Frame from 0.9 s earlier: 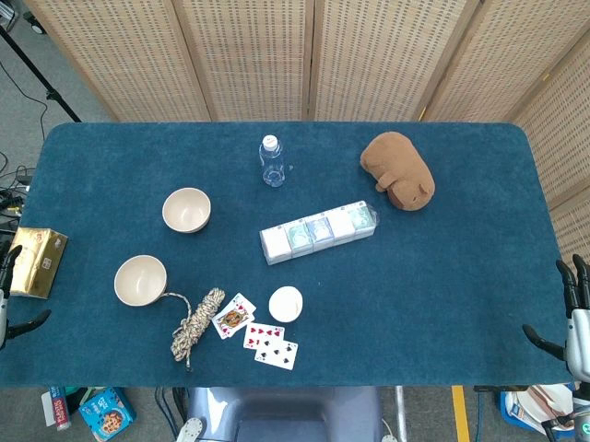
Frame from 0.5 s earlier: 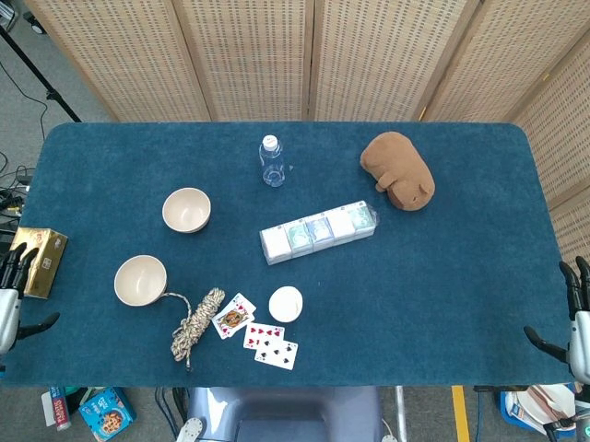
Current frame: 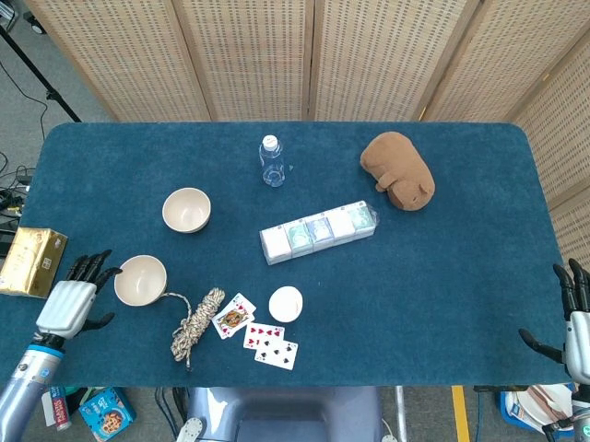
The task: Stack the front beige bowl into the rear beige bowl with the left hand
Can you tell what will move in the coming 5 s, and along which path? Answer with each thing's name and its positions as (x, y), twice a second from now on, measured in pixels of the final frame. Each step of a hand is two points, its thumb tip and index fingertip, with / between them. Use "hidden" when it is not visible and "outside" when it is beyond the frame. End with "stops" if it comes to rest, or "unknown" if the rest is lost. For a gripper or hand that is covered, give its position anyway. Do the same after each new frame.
beige bowl: (140, 280) (140, 280) (144, 274) (136, 255) (149, 221) (168, 198) (173, 203) (177, 204) (184, 207) stops
left robot hand: (113, 314)/(122, 271) (130, 309)/(134, 296) (129, 298)/(131, 295) (122, 281)/(124, 277) (135, 246)/(137, 242) (156, 221)/(158, 218) (162, 225)/(164, 221) (165, 227)/(167, 223) (169, 227)/(171, 185) (154, 254)/(161, 206) (155, 257)/(163, 210)

